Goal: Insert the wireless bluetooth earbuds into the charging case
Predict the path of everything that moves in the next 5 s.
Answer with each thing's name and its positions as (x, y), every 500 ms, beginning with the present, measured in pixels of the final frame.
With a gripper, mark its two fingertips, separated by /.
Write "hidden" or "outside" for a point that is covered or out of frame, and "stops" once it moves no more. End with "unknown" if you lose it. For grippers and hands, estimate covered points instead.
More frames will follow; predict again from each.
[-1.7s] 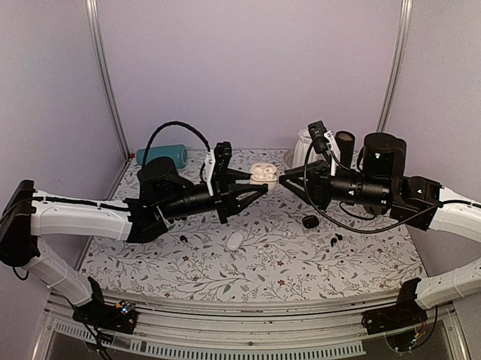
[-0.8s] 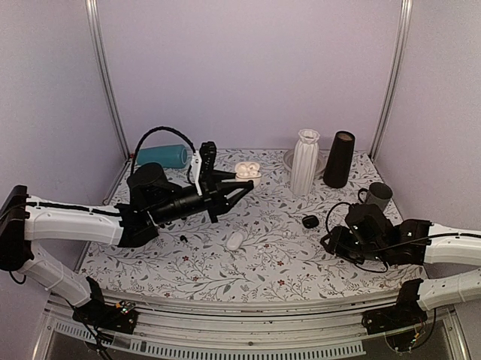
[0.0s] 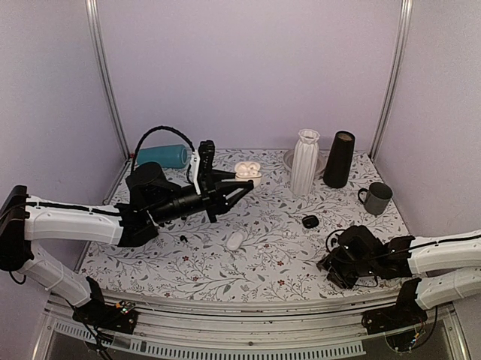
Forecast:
white earbud charging case: (248, 174) (247, 174) (246, 174) (245, 174) (243, 174) (238, 172) stops
robot's left gripper: (249, 178)/(251, 184) (247, 177)/(250, 183) (246, 178)/(249, 183) (245, 179)/(248, 185) (243, 178)/(246, 184) (239, 177)/(242, 182) stops
robot's right gripper: (318, 263)/(328, 275) (321, 256)/(329, 269) (321, 250)/(330, 263) (324, 257)/(334, 269) (317, 259)/(326, 270) (309, 250)/(320, 260) (308, 248)/(319, 252) (302, 259)/(314, 261) (302, 265)/(315, 267) (303, 247)/(316, 247) (305, 257)/(315, 256)

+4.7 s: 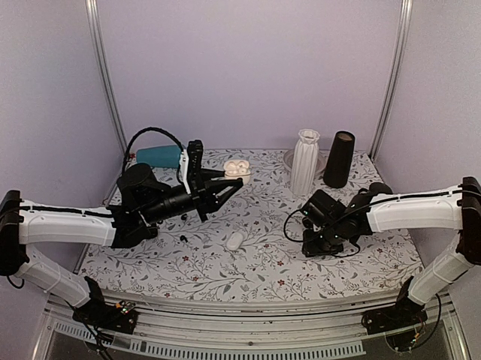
white earbud charging case: (238, 172) (238, 172) (238, 172) (238, 172) (238, 171) (238, 171) (238, 171) (238, 171) (238, 171) (241, 172) (246, 177)
robot's right gripper: (304, 250)/(317, 249) (305, 259)/(313, 258) (304, 262)/(312, 260) (304, 264)/(312, 261) (304, 264)/(311, 261) (303, 265)/(311, 261) (301, 266)/(309, 263) (302, 267)/(309, 264) (304, 266)/(308, 264) (301, 260)/(305, 259) (293, 222)/(297, 221)

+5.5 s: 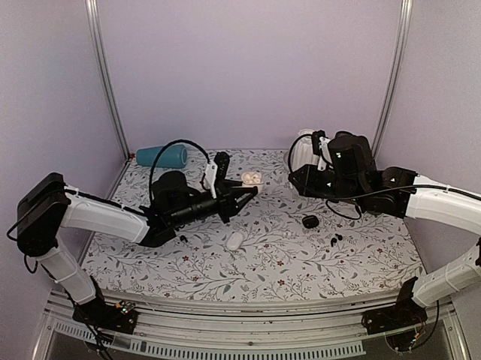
white earbud charging case: (253, 182) (268, 178) (272, 178) (271, 176) (271, 174) (271, 173) (270, 172) (267, 170) (265, 169) (263, 167) (266, 180)
white earbud: (290, 183) (278, 166) (269, 167) (268, 167) (268, 169) (268, 169) (267, 168) (265, 168) hidden (262, 164) (270, 179)
robot's left gripper: (252, 187)/(256, 191) (267, 183)/(271, 188) (273, 185)/(277, 189) (274, 181)/(278, 186) (275, 179)/(279, 184) (274, 177)/(278, 182) (274, 176)/(278, 180) (272, 174)/(276, 178) (271, 173)/(276, 178) (268, 171)/(272, 176) (267, 184)/(271, 190)
robot's right gripper: (291, 177)/(295, 178) (279, 158)/(283, 159) (269, 158)/(273, 159) (269, 159)/(273, 160) (269, 161)/(273, 162) (268, 161)/(272, 162) (266, 161)/(270, 162) (265, 160)/(270, 161) (261, 161)/(271, 162) (260, 156)/(275, 157) (276, 145)/(293, 147)

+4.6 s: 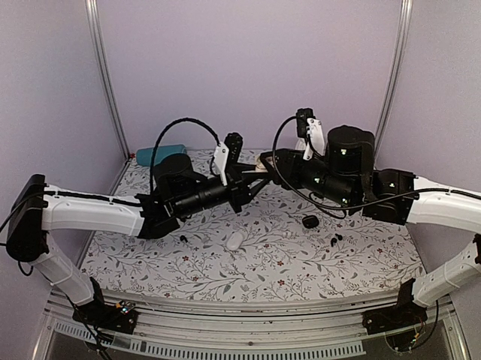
white earbud charging case: (263, 166) (266, 183) (266, 187) (266, 187) (265, 186) (265, 180) (266, 179) (273, 176) (292, 173) (313, 180) (322, 187)
white earbud: (262, 164) (271, 181) (271, 187) hidden hidden hidden hidden hidden hidden hidden hidden
robot's left gripper: (267, 171)/(271, 176) (267, 187)/(270, 193) (268, 193)/(269, 200) (266, 190)/(268, 197) (264, 189)/(265, 195) (267, 182)/(267, 187) (268, 183)/(267, 187) (265, 174)/(265, 188) (249, 171)/(258, 186) (241, 168)/(251, 185) (236, 164)/(246, 181)
robot's right gripper: (261, 156)/(276, 157) (275, 147)/(291, 148) (268, 175)/(273, 172) (270, 181)/(266, 176) (275, 177)/(276, 172) (272, 184)/(274, 180) (273, 184)/(274, 182) (277, 181)/(279, 180) (298, 172)/(301, 172) (317, 179)/(320, 181) (326, 196)/(330, 199)

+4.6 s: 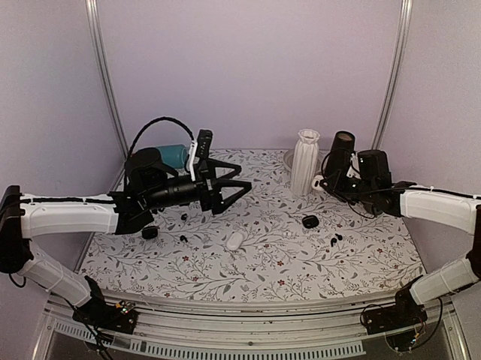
white earbud charging case: (319, 183) (323, 189) (326, 195) (327, 199) (326, 200) hidden hidden hidden (326, 200) stops
black earbud charging case: (310, 221) (310, 221) (310, 221) (310, 221) (310, 221) (310, 221) (310, 221) (309, 221) (302, 189) (288, 172) (273, 169)
robot's left gripper: (240, 169)/(250, 186) (234, 163)/(244, 180) (229, 163)/(239, 180) (229, 165)/(239, 182) (233, 167)/(242, 185) (235, 171)/(245, 188) (236, 170)/(247, 186) (236, 168)/(249, 182) (231, 171)/(247, 181) (237, 179)/(254, 189) (244, 174)/(262, 188)
robot's right gripper: (322, 183)/(325, 185) (326, 197)/(330, 200) (324, 196)/(328, 199) (325, 196)/(334, 203) (321, 198)/(333, 204) (305, 212)/(322, 214) (300, 218)/(317, 216) (302, 221)/(316, 218) (294, 187)/(309, 189) (279, 164)/(290, 171) (260, 158)/(270, 167)

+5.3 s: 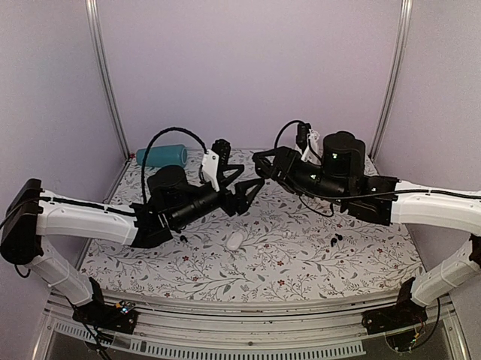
black earbud charging case: (263, 168) (261, 166) (259, 165) (259, 163) (256, 157) (248, 150) (250, 153) (252, 154) stops
robot's left gripper: (245, 168)/(264, 181) (248, 166)/(266, 179) (253, 164)/(265, 172) (256, 165)/(262, 169) (249, 159)/(254, 162) (243, 155)/(245, 157) (245, 158)/(245, 161) (246, 161)/(245, 164) (245, 159)/(245, 162) (249, 162)/(248, 165) (249, 161)/(248, 165)
robot's right gripper: (255, 157)/(265, 167) (253, 155)/(264, 165) (252, 156)/(262, 166) (252, 153)/(263, 164) (246, 153)/(264, 165) (273, 146)/(283, 150) (262, 156)/(265, 153) (271, 143)/(277, 143) (277, 148)/(279, 146) (267, 152)/(267, 150) (265, 152)/(265, 152)

